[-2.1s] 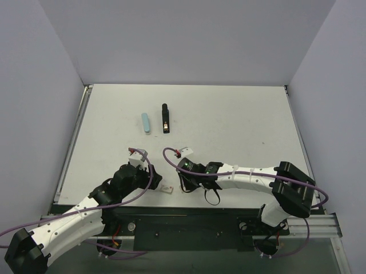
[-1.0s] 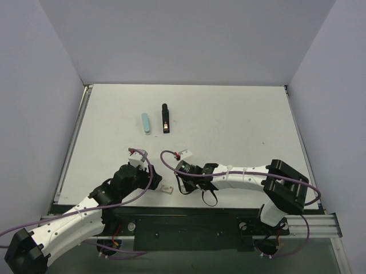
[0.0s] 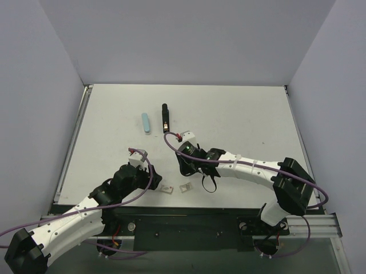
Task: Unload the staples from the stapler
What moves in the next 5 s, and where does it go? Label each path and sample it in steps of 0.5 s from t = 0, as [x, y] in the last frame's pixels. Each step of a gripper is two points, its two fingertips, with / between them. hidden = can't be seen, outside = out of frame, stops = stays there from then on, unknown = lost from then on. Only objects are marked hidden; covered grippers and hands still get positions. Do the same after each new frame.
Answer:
robot's right gripper: [184, 168]/[194, 164] [184, 173]/[193, 165] [184, 175]/[191, 167] [183, 171]/[190, 164] [183, 169]/[188, 164] [184, 169]/[187, 166] [185, 170]/[187, 167] [185, 169]/[187, 167] [188, 179]/[190, 177] [183, 184]/[186, 183] [184, 185]/[186, 184]

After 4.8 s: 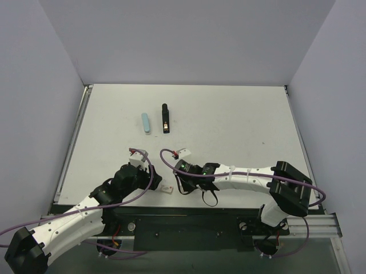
robot's left gripper: [149, 175]/[161, 177] [149, 175]/[161, 177] [149, 175]/[161, 177] [149, 175]/[161, 177] [149, 175]/[161, 177] [152, 177]/[156, 178] [154, 183]/[154, 183] [157, 184]/[157, 184] [158, 186]/[158, 186] [159, 186]/[159, 186] [163, 188]/[163, 188]
robot's right gripper: [183, 185]/[186, 184] [184, 186]/[187, 185] [185, 187]/[187, 185] [185, 188]/[188, 187] [181, 187]/[187, 184] [186, 183]/[192, 180] [192, 184]/[198, 182] [190, 184]/[195, 183] [191, 185]/[195, 183] stops

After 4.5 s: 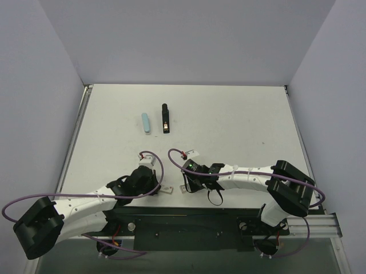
white staple box sleeve with red mark: [166, 190] [169, 190] [172, 191] [173, 192] [173, 192] [173, 192] [174, 192] stops
robot's left gripper: [160, 186]/[160, 186] [163, 188]/[163, 188] [167, 190]/[167, 190] [167, 191]/[167, 191] [167, 192]/[167, 192] [168, 193]/[168, 193] [170, 194]/[170, 194] [172, 195]/[172, 195] [170, 196]/[170, 196] [163, 195]/[163, 195] [166, 195]/[166, 195]

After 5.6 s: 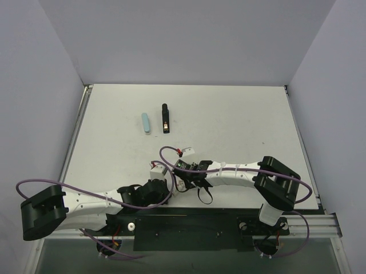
white staple box sleeve with red mark: [176, 191] [176, 193] [176, 193] [176, 194] [176, 194] [177, 194] [177, 195] [178, 196] [180, 197] [178, 199] [178, 200]
small white staple tray: [181, 186] [183, 190] [182, 192] [182, 193] [182, 194] [182, 194] [183, 194] [184, 193] [186, 192] [185, 195] [185, 197]
robot's left gripper: [170, 194]/[170, 194] [171, 194]/[171, 194] [171, 194]/[171, 194] [169, 193]/[169, 193] [170, 193]/[170, 193] [172, 193]/[172, 193] [173, 197]/[173, 197] [177, 201]/[177, 201] [176, 201]/[176, 201] [172, 200]/[172, 200] [172, 200]/[172, 200]
robot's right gripper: [190, 183]/[192, 182] [194, 187]/[195, 187] [193, 189]/[195, 189] [193, 192]/[195, 191] [193, 192]/[194, 192] [192, 192]/[193, 191] [193, 190]/[195, 189] [196, 187]/[198, 187] [195, 189]/[196, 188] [194, 193]/[196, 192] [193, 194]/[195, 194]

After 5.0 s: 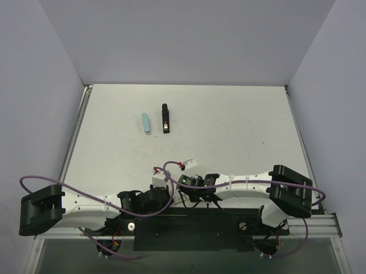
robot's right gripper: [193, 194]/[195, 194] [189, 195]/[191, 194] [188, 190]/[194, 188] [196, 191]/[208, 189] [195, 192]/[197, 191] [195, 194]/[196, 193] [188, 196]/[190, 196] stops

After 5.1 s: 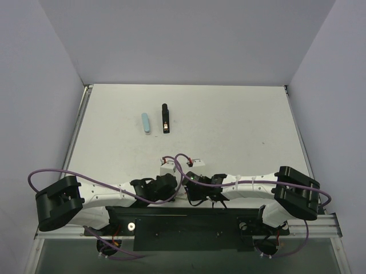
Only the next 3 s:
robot's left gripper: [175, 194]/[175, 194] [174, 194]/[174, 194] [164, 188]/[166, 188] [153, 175]/[170, 179] [151, 165]/[169, 169] [151, 158]/[170, 162] [151, 157]/[170, 162]
robot's right gripper: [188, 195]/[190, 195] [190, 193]/[192, 193] [197, 182]/[207, 181] [208, 173]/[230, 171] [218, 164]/[242, 163] [230, 157]/[256, 158] [232, 154]/[258, 155]

